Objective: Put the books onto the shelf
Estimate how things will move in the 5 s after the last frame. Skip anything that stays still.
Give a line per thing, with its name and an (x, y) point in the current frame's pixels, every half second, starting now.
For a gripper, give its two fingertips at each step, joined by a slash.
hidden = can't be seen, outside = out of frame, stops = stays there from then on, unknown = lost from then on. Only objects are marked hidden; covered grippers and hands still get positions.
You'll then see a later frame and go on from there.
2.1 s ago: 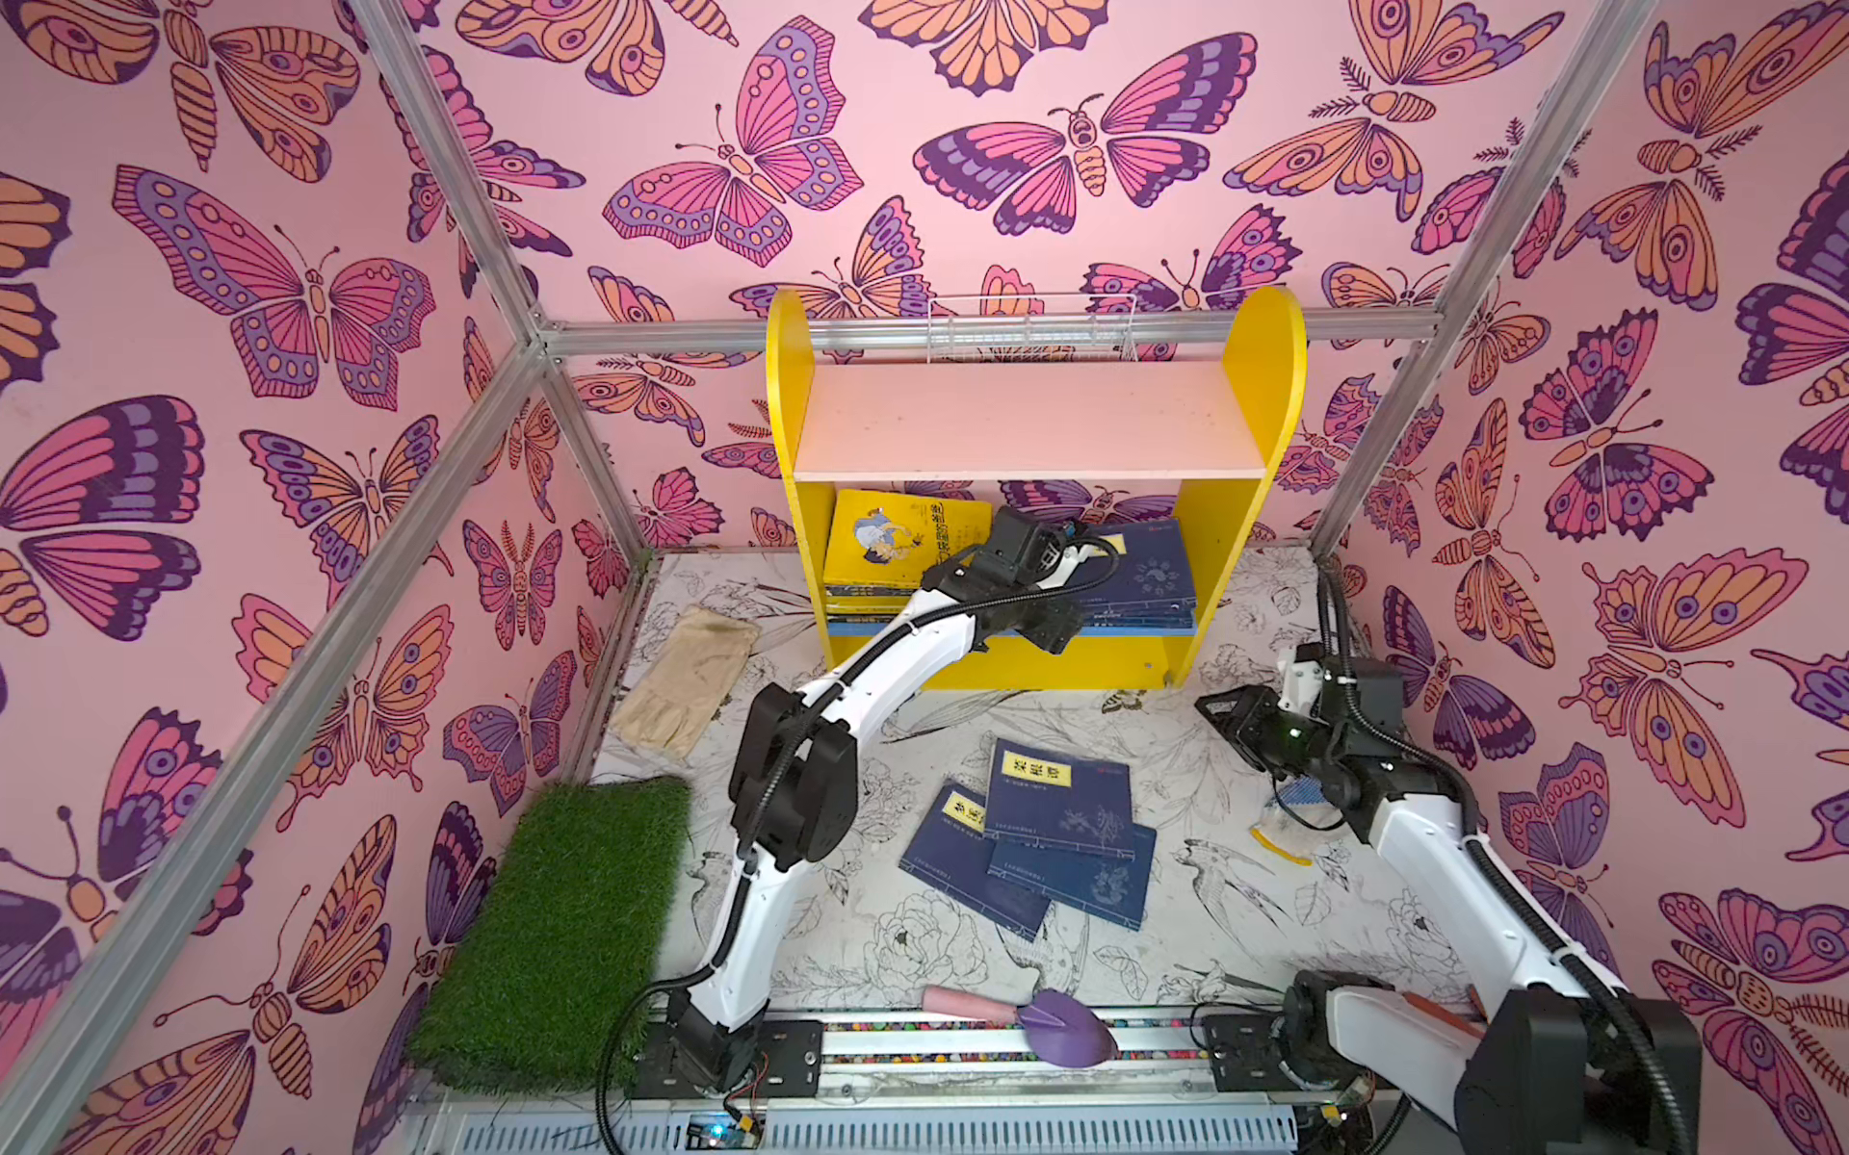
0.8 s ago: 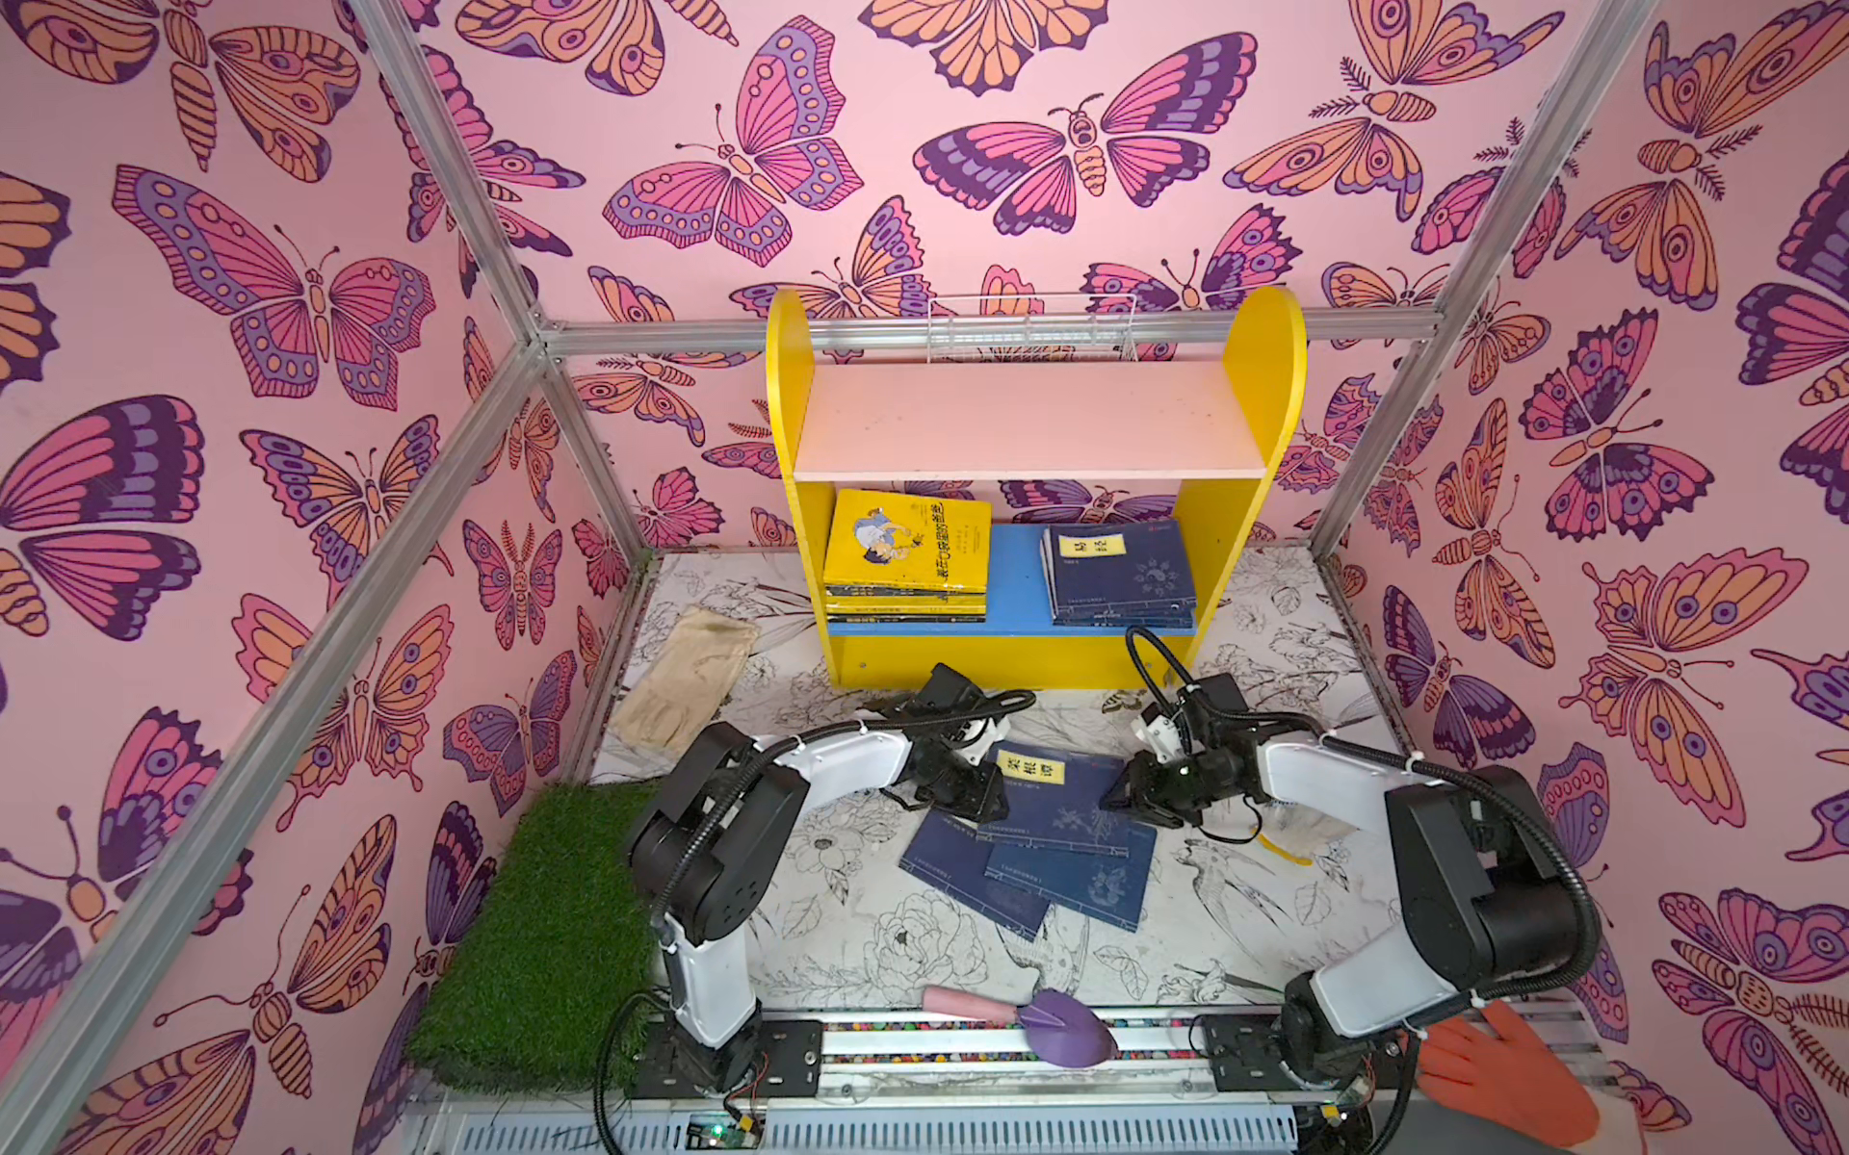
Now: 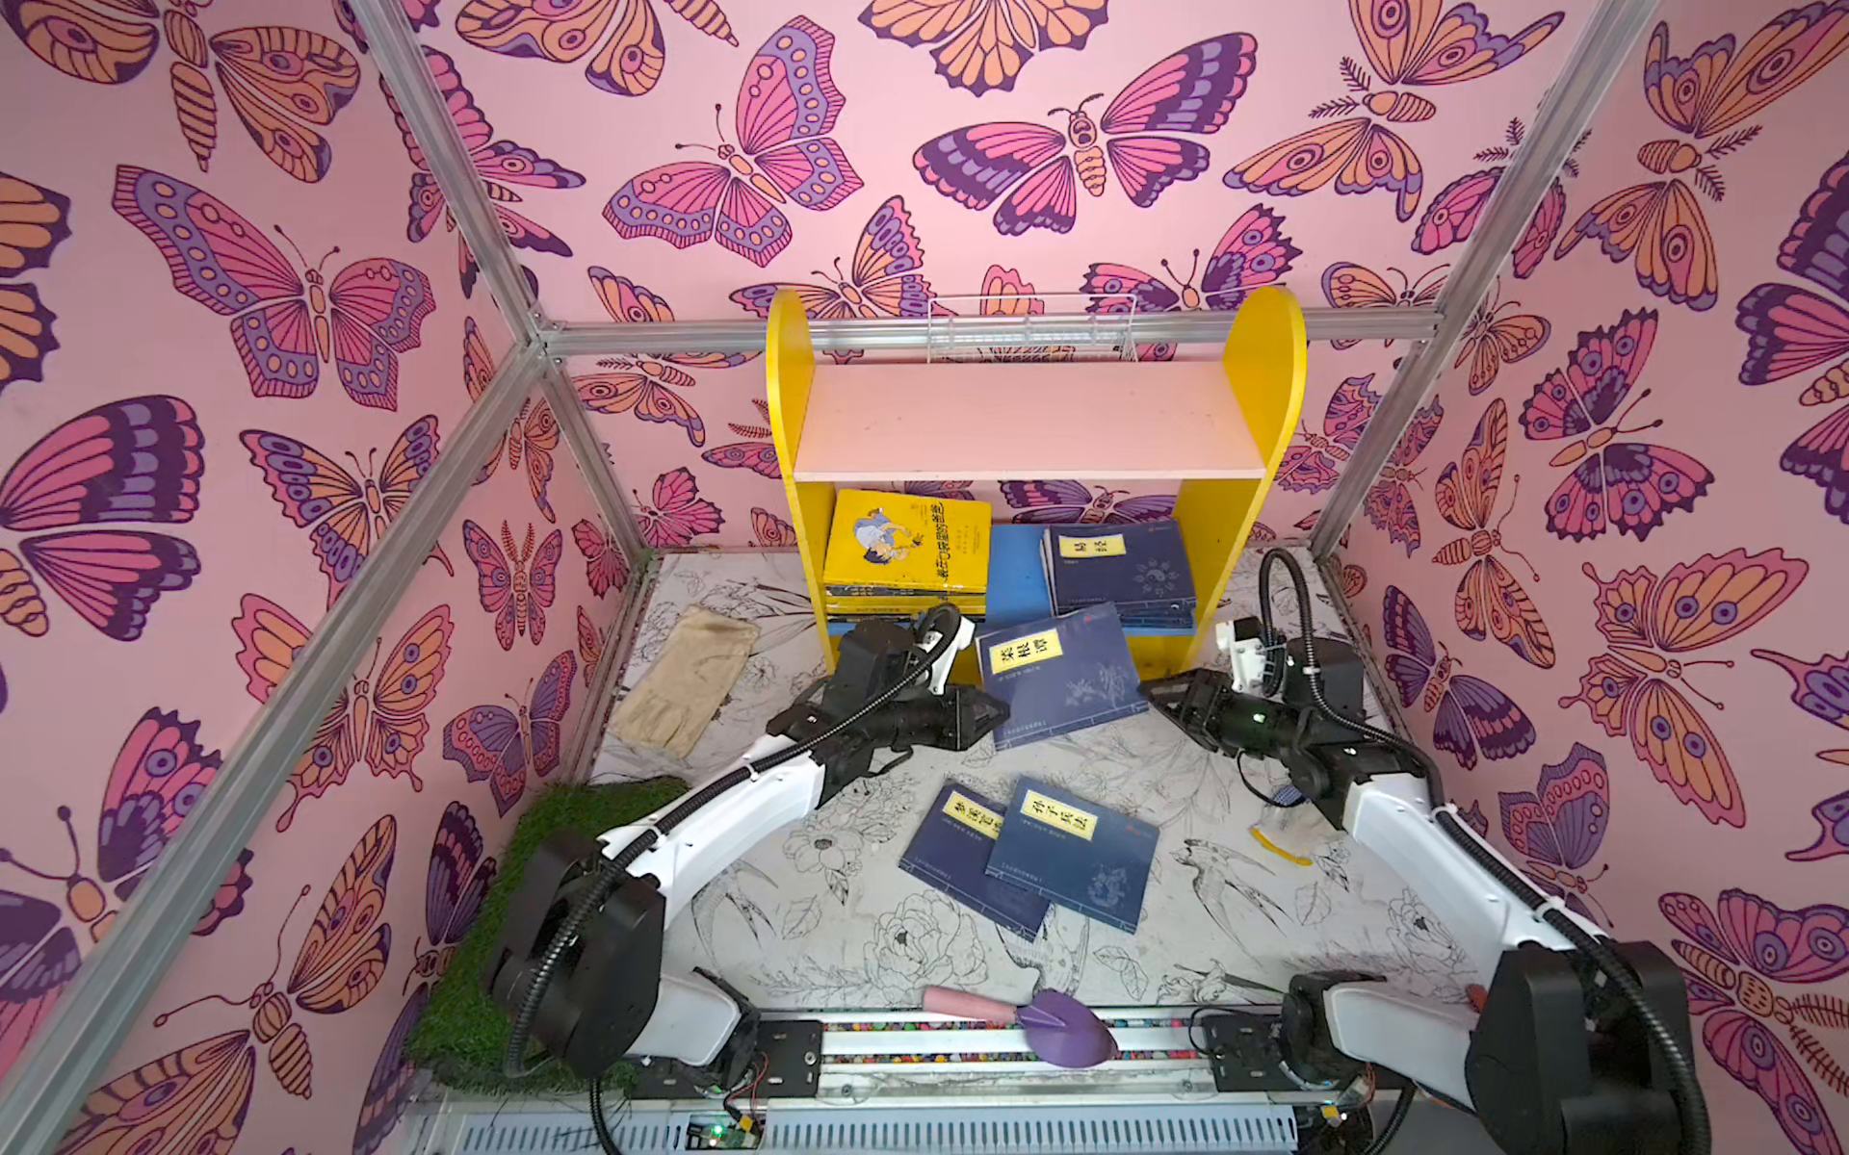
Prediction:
dark navy book with yellow label: (1057, 676) (1066, 643) (1065, 638) (1073, 625) (1078, 616) (1094, 589) (1109, 565) stops
robot's left gripper: (1004, 712)/(1009, 713) (1016, 685)/(1020, 685) (984, 688)/(1012, 680) (1004, 688)/(1024, 682) (1024, 679)/(1028, 677) (1039, 617)/(1044, 616) (1046, 595)/(1051, 593) (1048, 580)/(1052, 578) (1067, 590)/(1071, 588) (1072, 592)/(1077, 590) (1065, 602)/(1104, 588)
robot's right gripper: (1140, 688)/(1153, 701) (1138, 654)/(1139, 659) (1138, 644)/(1138, 646) (1141, 632)/(1141, 634) (1145, 622)/(1145, 624) (1168, 636)/(1176, 648) (1233, 658)/(1245, 674) (1223, 663)/(1235, 679) stops

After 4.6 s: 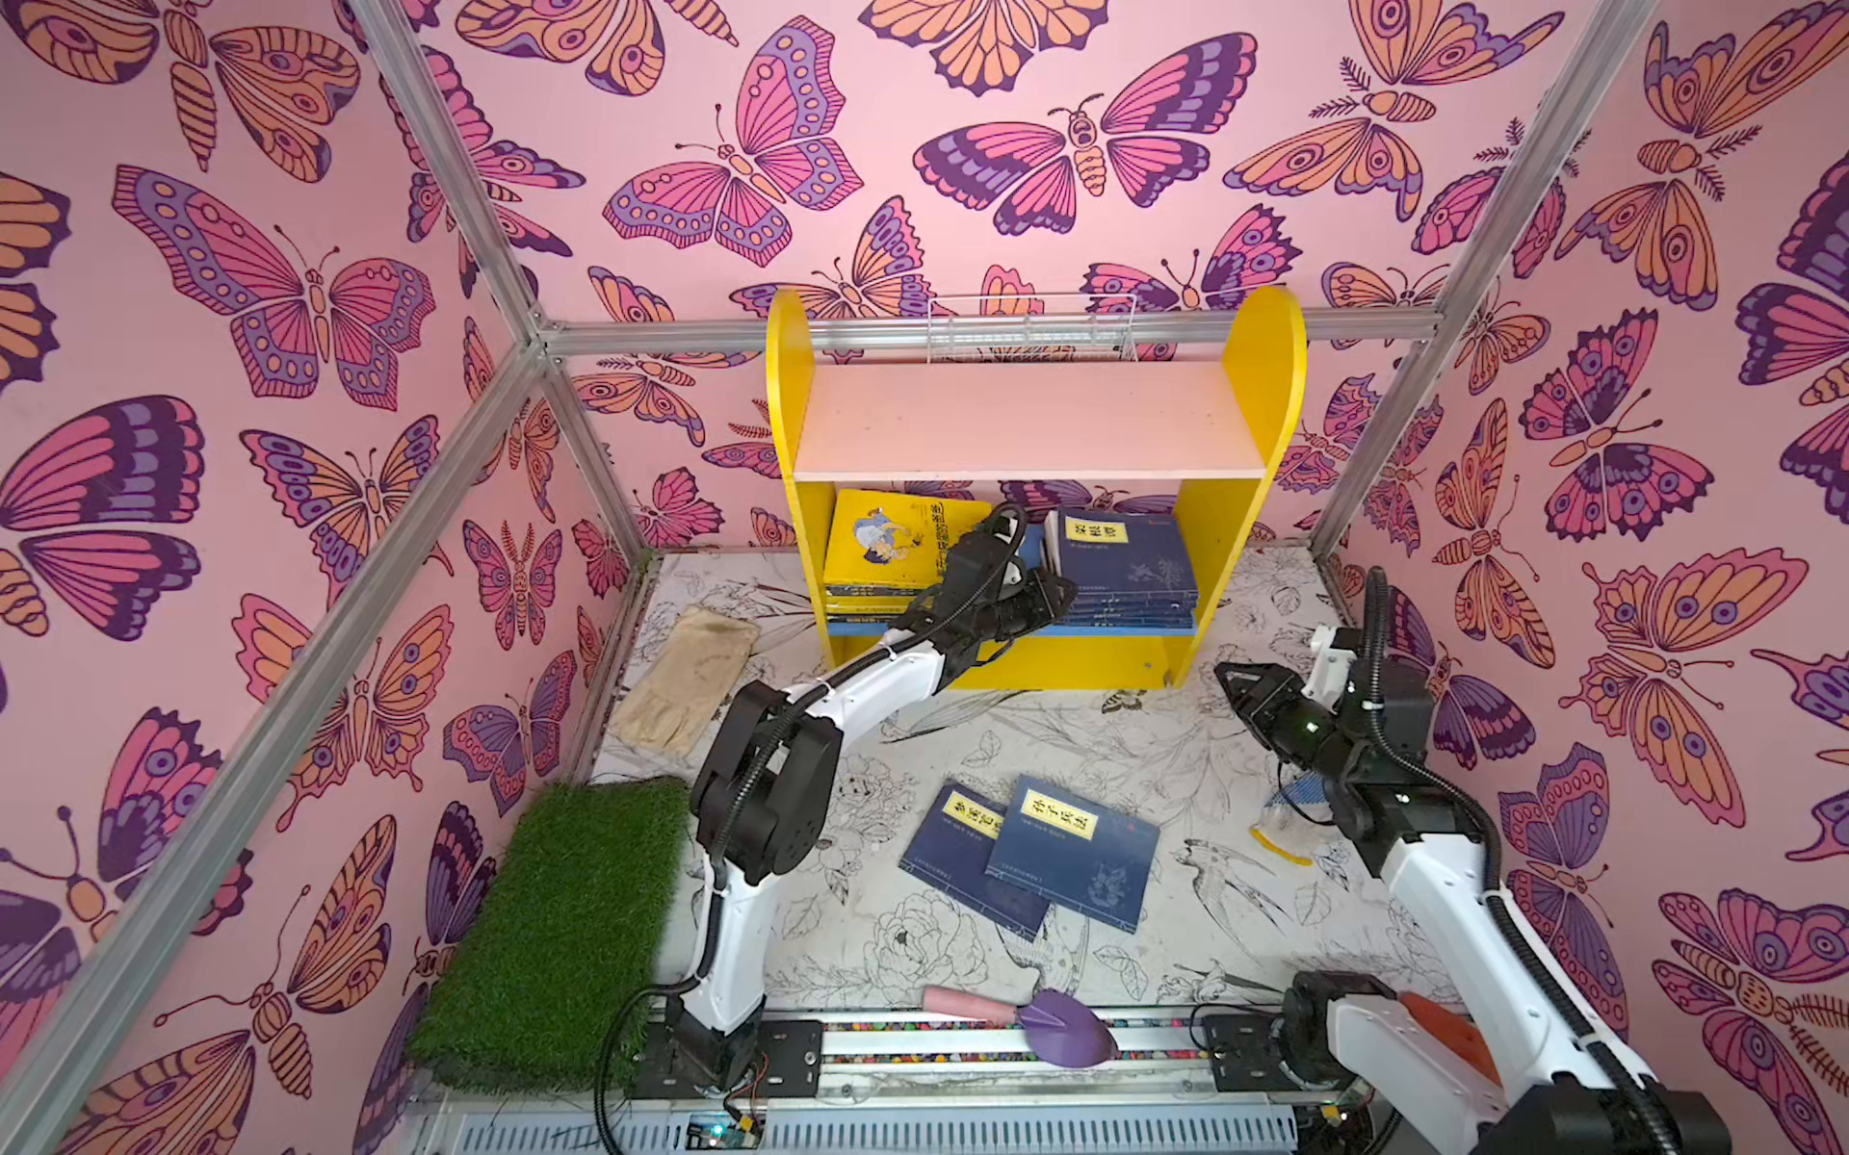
lighter blue book with yellow label: (1075, 849) (1075, 849) (1075, 849) (1073, 851) (1060, 843) (1045, 802) (1042, 739) (1054, 687) (1064, 601) (1091, 568) (1114, 559)
robot's left gripper: (1068, 596)/(1081, 589) (1060, 596)/(1105, 582) (1040, 597)/(1100, 594) (979, 771)/(1036, 791) (975, 829)/(1027, 851) (972, 813)/(1016, 825) (953, 774)/(994, 760) (1001, 739)/(1008, 733) (1015, 671)/(1019, 670) (1047, 601)/(1051, 600) (1072, 592)/(1077, 590)
robot's right gripper: (1219, 667)/(1231, 682) (1215, 671)/(1227, 686) (1192, 697)/(1208, 713) (1128, 834)/(1164, 849) (1101, 858)/(1133, 880) (1080, 765)/(1084, 768) (1098, 705)/(1100, 708) (1103, 675)/(1104, 678) (1168, 659)/(1181, 682) (1228, 672)/(1244, 697) (1227, 675)/(1243, 699)

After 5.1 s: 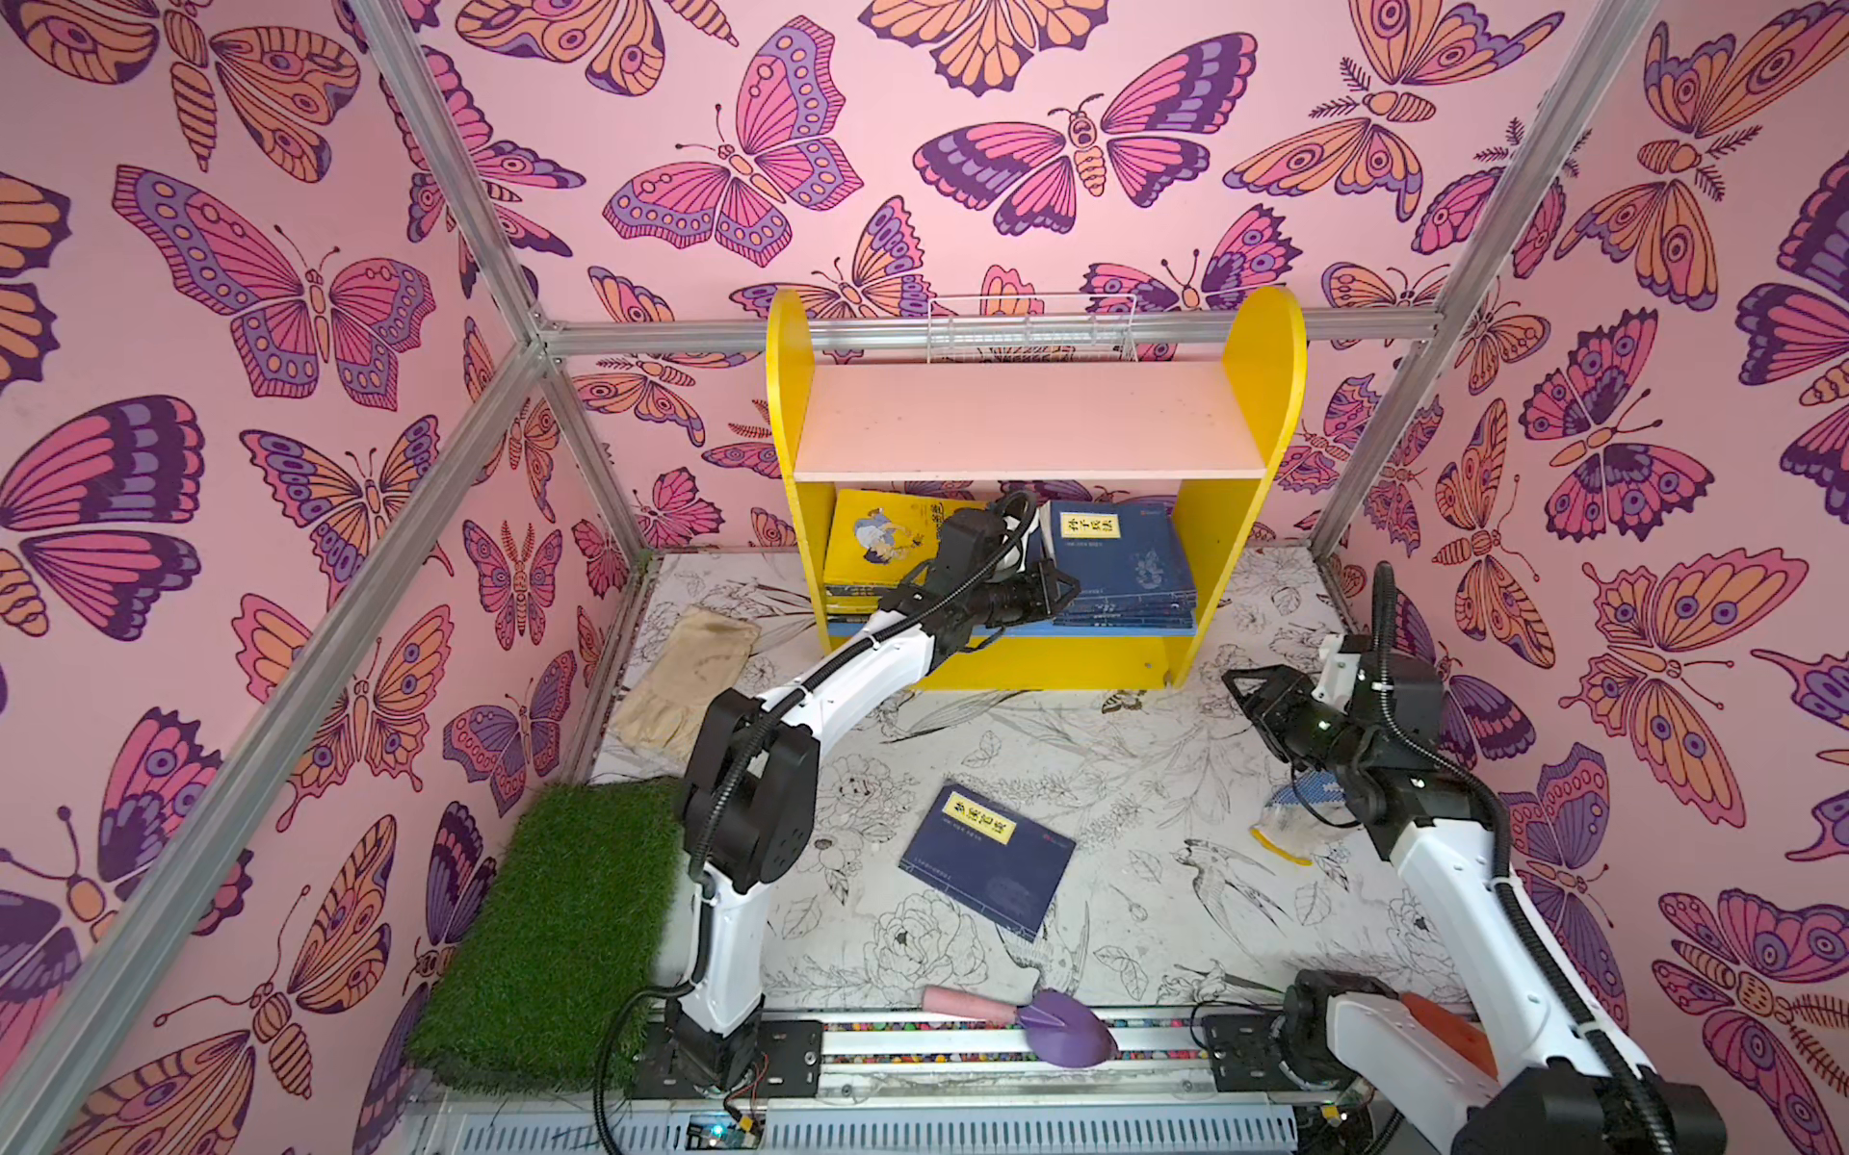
robot's left gripper: (1076, 588)/(1080, 587) (1091, 584)/(1096, 582) (1075, 590)/(1120, 577) (1052, 572)/(1113, 556) (1058, 577)/(1121, 561) (1028, 576)/(1093, 562) (966, 624)/(1037, 621) (860, 761)/(930, 746) (867, 764)/(936, 752) (873, 768)/(942, 758) (880, 797)/(947, 789)
robot's right gripper: (1227, 675)/(1243, 700) (1225, 679)/(1243, 703) (1225, 680)/(1243, 704) (1224, 680)/(1241, 704) (1213, 688)/(1229, 708) (1146, 663)/(1160, 672) (1133, 632)/(1137, 635) (1120, 619)/(1124, 621) (1126, 613)/(1131, 616) (1128, 606)/(1133, 607) (1090, 663)/(1122, 663)

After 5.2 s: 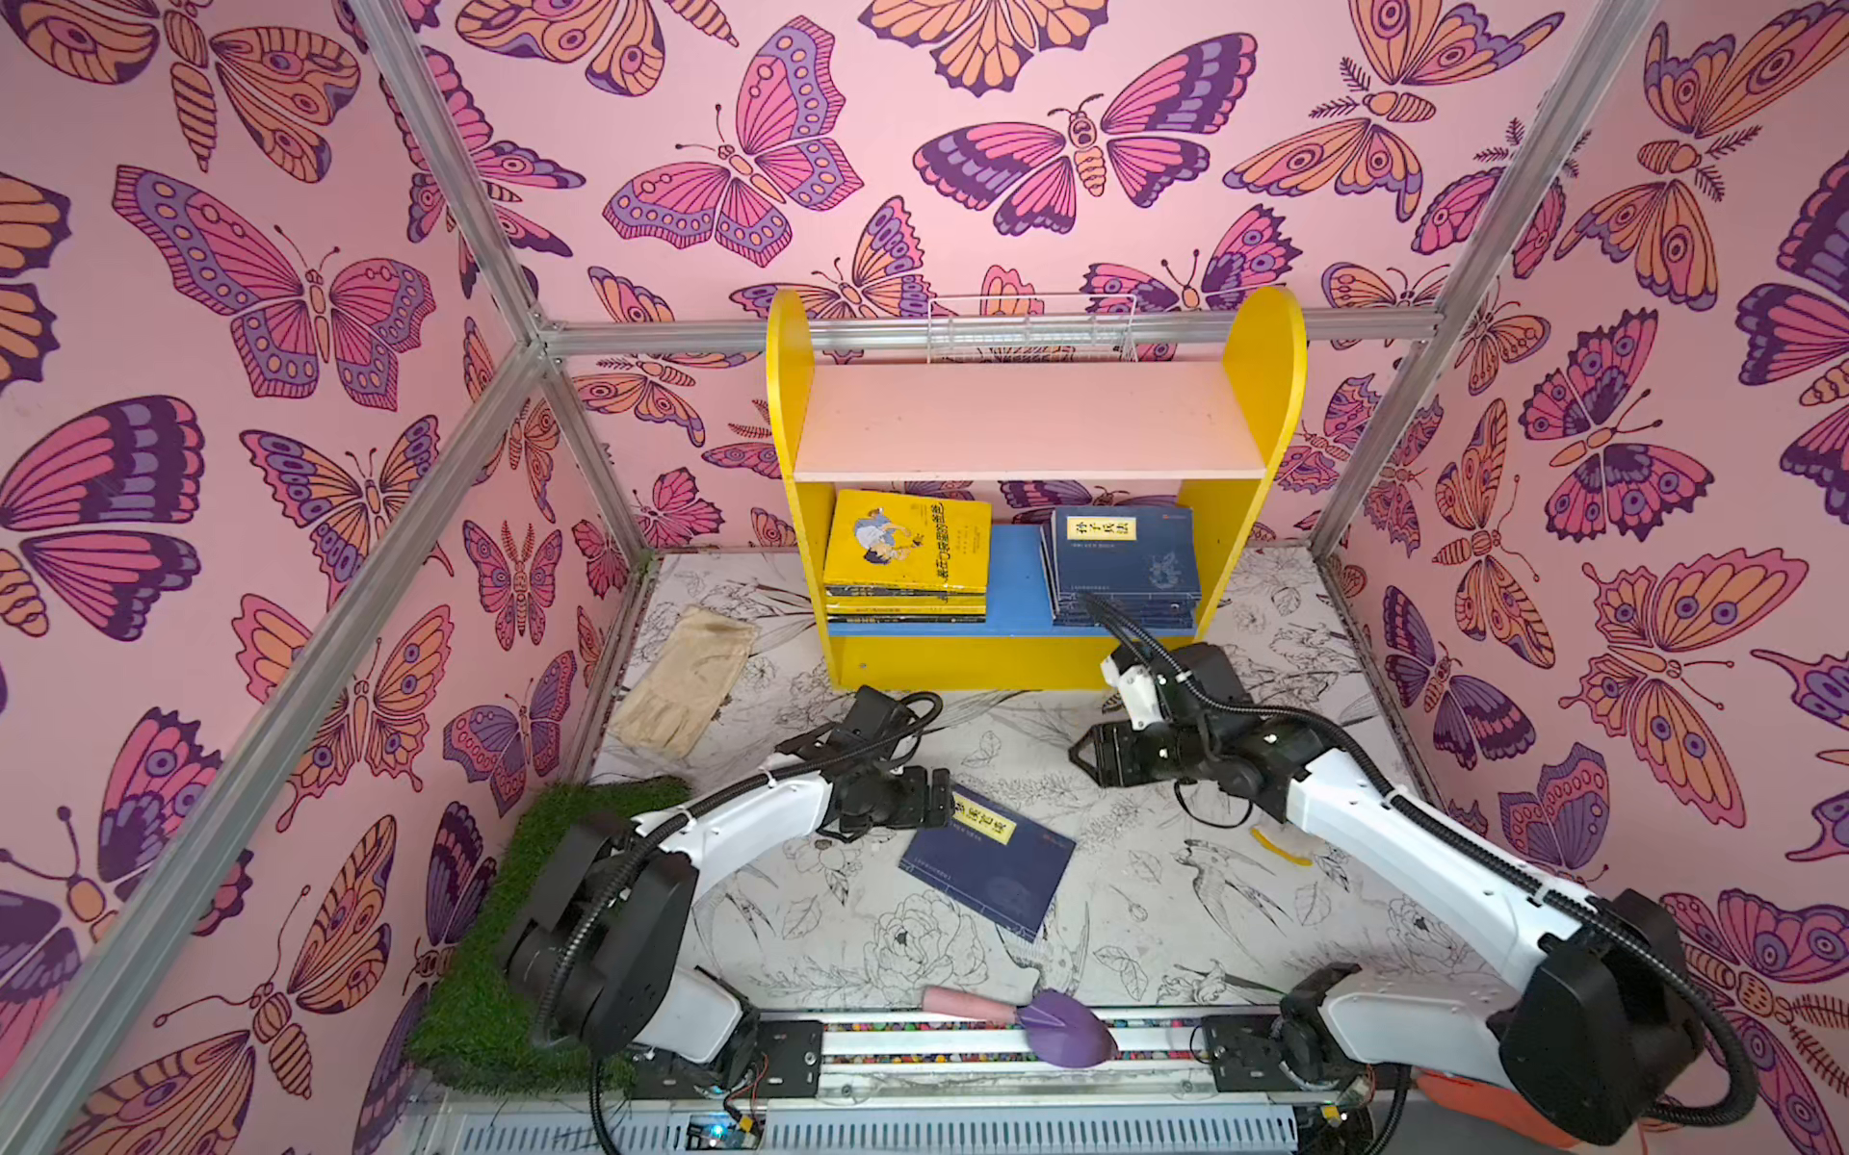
dark navy book with yellow label: (988, 855) (992, 852) (1011, 828) (1031, 800) (1026, 792) (1008, 773) (1003, 738) (1012, 697) (1023, 683) (1031, 665) (1033, 648)
robot's left gripper: (885, 813)/(952, 808) (912, 830)/(973, 833) (950, 829)/(1005, 835) (958, 818)/(1010, 824) (958, 816)/(1008, 823) (947, 806)/(994, 807) (916, 780)/(959, 761) (949, 749)/(963, 738) (967, 730)/(969, 728) (968, 699)/(970, 698) (973, 692)/(975, 691)
robot's right gripper: (1070, 754)/(1107, 749) (1060, 888)/(1094, 884) (1026, 758)/(1056, 760) (1068, 772)/(1105, 775) (1068, 809)/(1098, 813) (1054, 759)/(1055, 759) (1065, 737)/(1066, 738) (1068, 701)/(1069, 701) (1079, 689)/(1092, 700) (1103, 679)/(1111, 691) (1106, 674)/(1106, 675)

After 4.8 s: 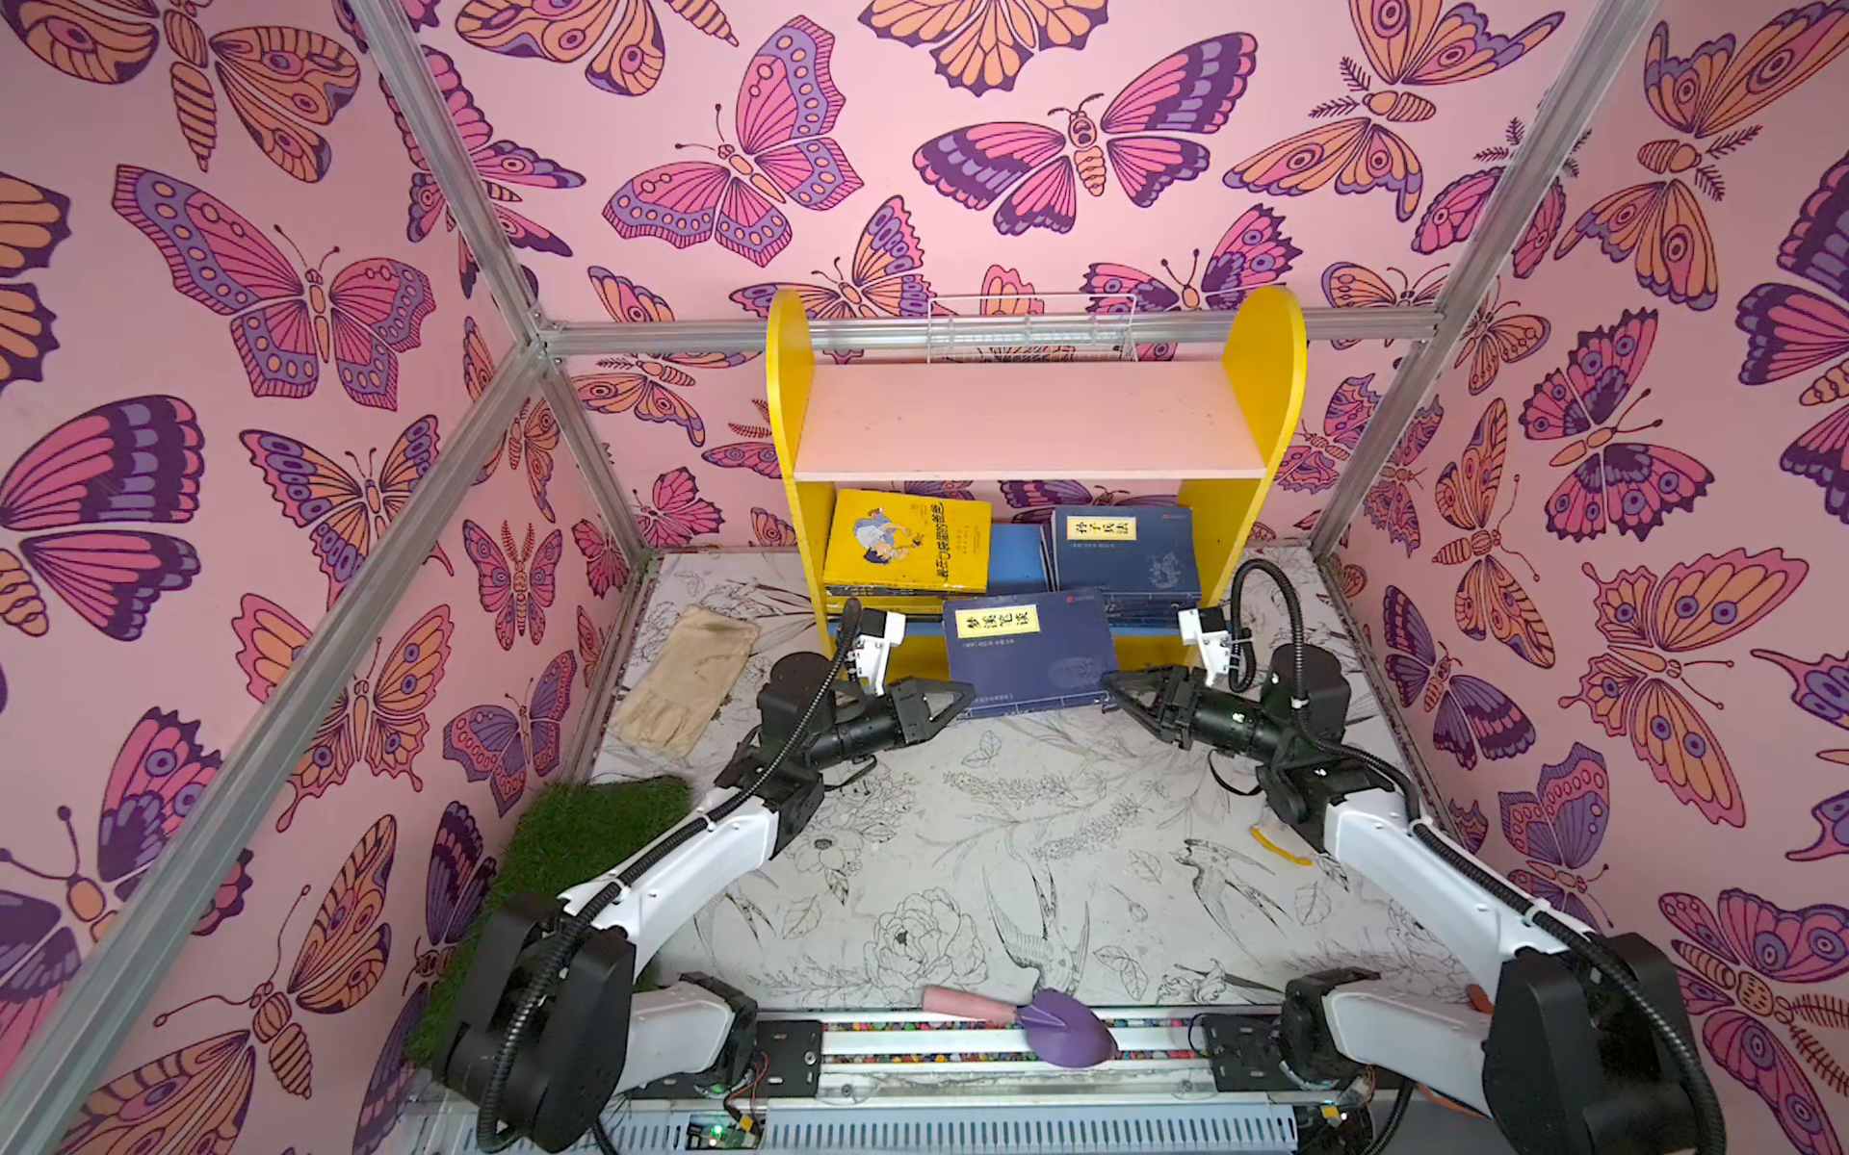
dark navy book with yellow label: (1031, 653) (1034, 641) (1042, 625) (1058, 594) (1089, 543) (1105, 539) (1121, 536) stops
robot's left gripper: (971, 693)/(973, 692) (965, 697)/(983, 688) (976, 685)/(981, 682) (1014, 649)/(1016, 648) (1043, 596)/(1045, 595) (1075, 584)/(1078, 582) (1086, 578)/(1090, 577) (1083, 593)/(1116, 578) (1061, 583)/(1116, 561) (1029, 578)/(1093, 566) (793, 665)/(870, 658)
robot's right gripper: (1104, 680)/(1107, 689) (1108, 664)/(1108, 665) (1110, 643)/(1110, 644) (1137, 647)/(1149, 659) (1243, 664)/(1264, 684) (1237, 675)/(1258, 696) (1233, 678)/(1254, 698) (1228, 681)/(1248, 700) (1218, 685)/(1237, 702) (1228, 689)/(1250, 706) (1269, 734)/(1328, 760)

